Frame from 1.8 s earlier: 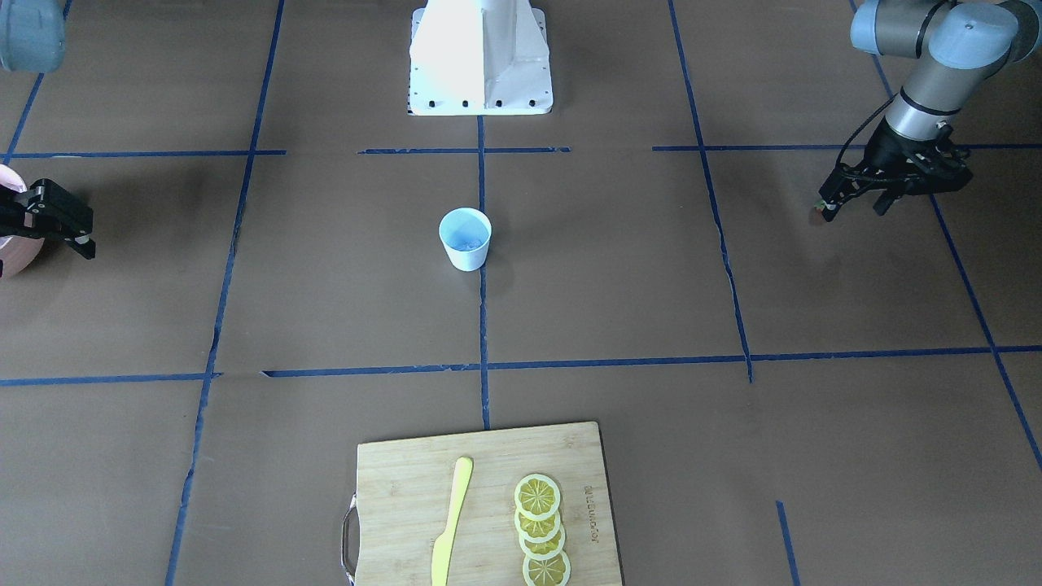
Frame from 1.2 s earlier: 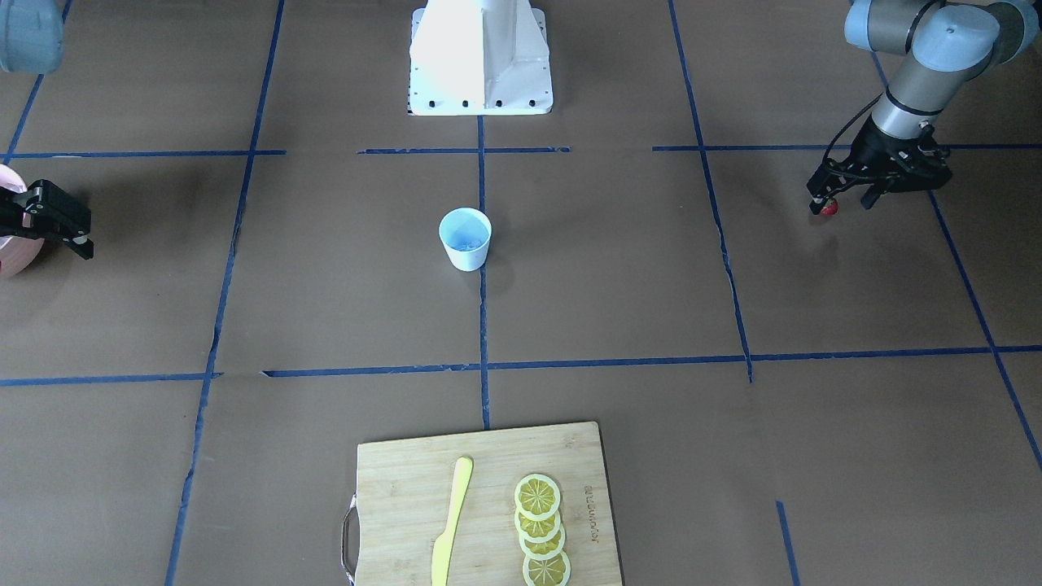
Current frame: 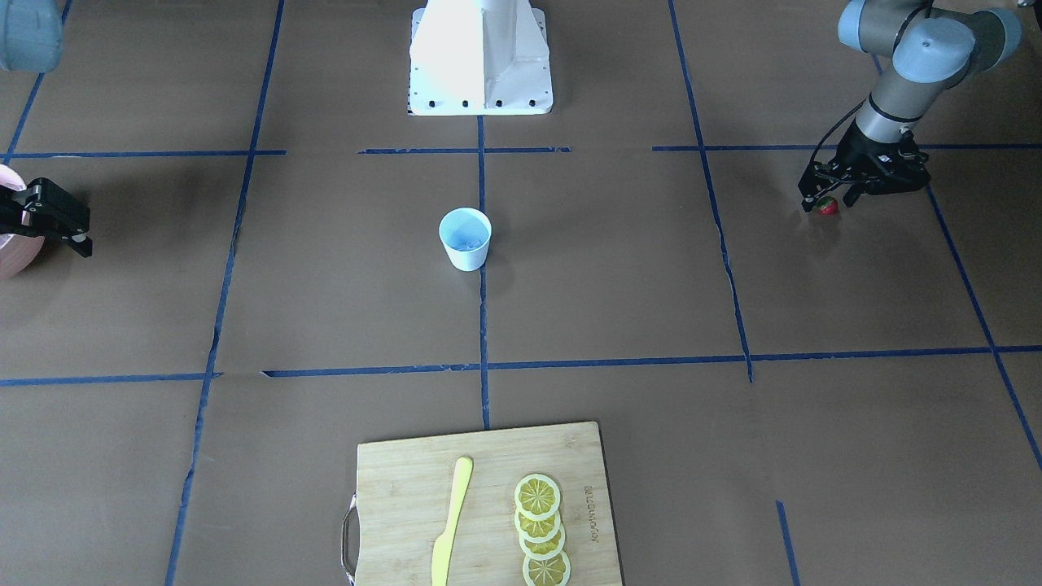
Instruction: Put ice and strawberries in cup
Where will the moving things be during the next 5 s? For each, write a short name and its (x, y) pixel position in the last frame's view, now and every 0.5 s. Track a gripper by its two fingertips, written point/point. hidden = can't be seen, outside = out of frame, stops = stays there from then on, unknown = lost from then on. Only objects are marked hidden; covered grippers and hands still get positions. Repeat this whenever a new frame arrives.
red strawberry: (827, 208) (817, 202) (808, 195) (798, 189) (693, 188) (585, 186) (515, 194) (483, 210) (467, 224) (463, 237) (462, 238)
robot's left gripper: (856, 203)/(817, 207) (851, 205)/(826, 208) (850, 200)/(833, 202) (815, 187)/(797, 189) (713, 187)/(693, 190) (580, 182)/(560, 185) (497, 197)/(476, 199) (481, 214)/(460, 216) (480, 216)/(453, 218) (501, 215)/(441, 218) (599, 241)/(535, 243)
robot's right gripper: (85, 251)/(1, 267) (84, 250)/outside (84, 250)/(0, 265) (81, 249)/outside (34, 248)/outside outside outside outside outside outside outside

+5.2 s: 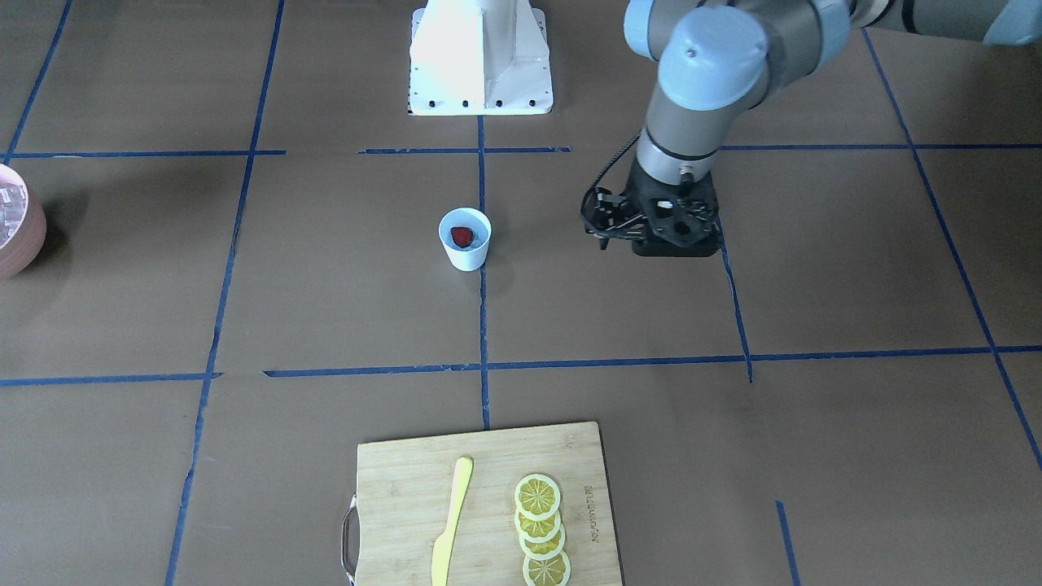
robot's left gripper: (671, 244)/(605, 243) (861, 244)/(786, 239) outside/(1005, 237) outside outside outside outside outside outside outside outside

